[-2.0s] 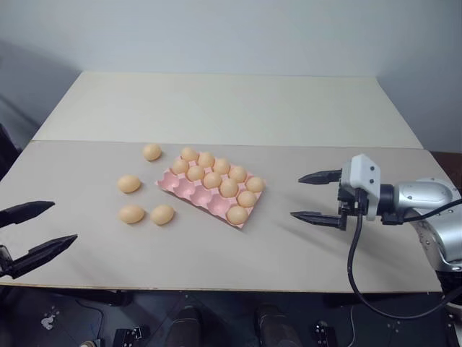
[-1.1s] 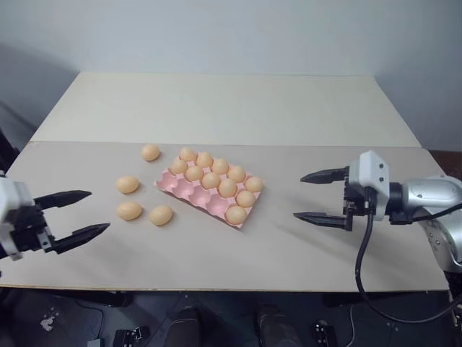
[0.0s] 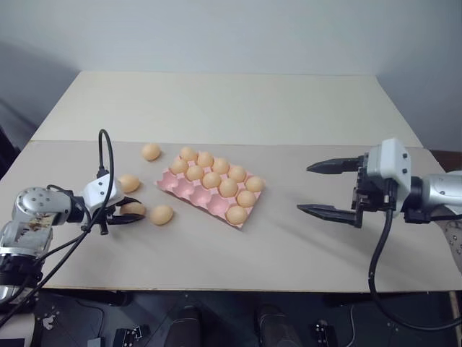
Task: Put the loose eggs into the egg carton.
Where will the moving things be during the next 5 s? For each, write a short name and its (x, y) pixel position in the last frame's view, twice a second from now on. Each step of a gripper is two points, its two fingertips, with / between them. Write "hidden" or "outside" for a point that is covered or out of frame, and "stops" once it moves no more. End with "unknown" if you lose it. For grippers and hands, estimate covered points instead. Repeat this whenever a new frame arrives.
brown egg: (133, 210) (123, 174) (156, 172) (166, 175) stops
brown egg: (129, 183) (134, 181) (130, 183) (128, 183) (123, 186) (131, 181) (130, 182) (128, 183) (128, 182) (141, 177) (161, 168)
left gripper: (142, 202)/(146, 216) (134, 165)/(137, 181) (164, 164)/(168, 177) (161, 154)/(169, 177) (113, 159)/(128, 191) (61, 202)/(86, 233) (81, 160)/(105, 184) (106, 164)/(124, 183) (127, 172)/(138, 186) (143, 168)/(153, 182) (164, 158)/(173, 176)

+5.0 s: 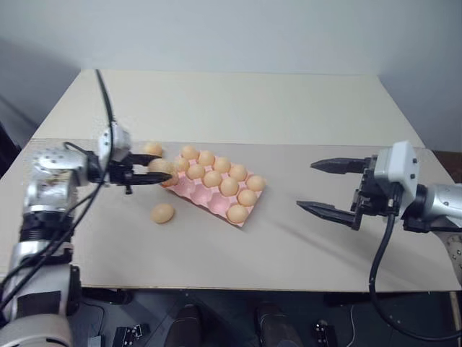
brown egg: (161, 168) (178, 183) (178, 187) (183, 184) stops
brown egg: (152, 151) (152, 151) (152, 151) (152, 151) (152, 151) (152, 151) (152, 151) (155, 150) (146, 143) (151, 147) (188, 176)
left gripper: (164, 158)/(173, 176) (183, 172)/(189, 191) (149, 150)/(160, 180) (66, 197)/(84, 228) (76, 186)/(97, 213) (113, 140)/(138, 153) (139, 142)/(160, 153) (150, 147)/(164, 155) (141, 140)/(154, 147) (146, 142)/(156, 154) (185, 168)/(192, 185)
right gripper: (310, 166)/(296, 202) (313, 169)/(298, 205) (311, 167)/(297, 203) (300, 174)/(291, 207) (299, 178)/(290, 211) (302, 172)/(291, 206) (308, 175)/(294, 210) (313, 176)/(297, 213) (314, 174)/(297, 211) stops

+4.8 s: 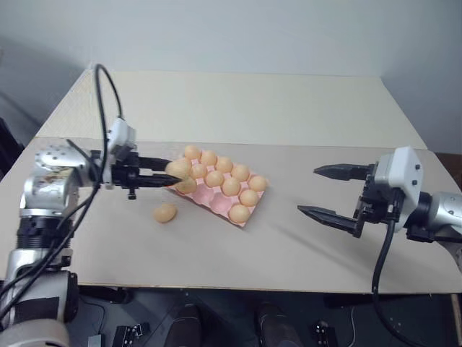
brown egg: (178, 171) (204, 184) (202, 191) stops
brown egg: (162, 213) (162, 213) (162, 213) (162, 213) (162, 213) (162, 213) (162, 208) (188, 194) (217, 198) (219, 203) (219, 203)
left gripper: (175, 163)/(182, 180) (200, 176)/(206, 192) (185, 166)/(190, 192) (114, 180)/(128, 209) (91, 184)/(110, 214) (140, 189)/(156, 215) (163, 196)/(177, 214) (189, 185)/(202, 201) (222, 181)/(231, 202) (198, 160)/(213, 187) (110, 172)/(131, 204)
right gripper: (313, 171)/(297, 207) (315, 173)/(297, 209) (312, 171)/(295, 206) (310, 170)/(296, 205) (310, 172)/(298, 205) (311, 173)/(298, 207) (313, 172)/(299, 208) (314, 172)/(298, 208) (316, 172)/(299, 207) (315, 170)/(297, 204) (303, 169)/(290, 202)

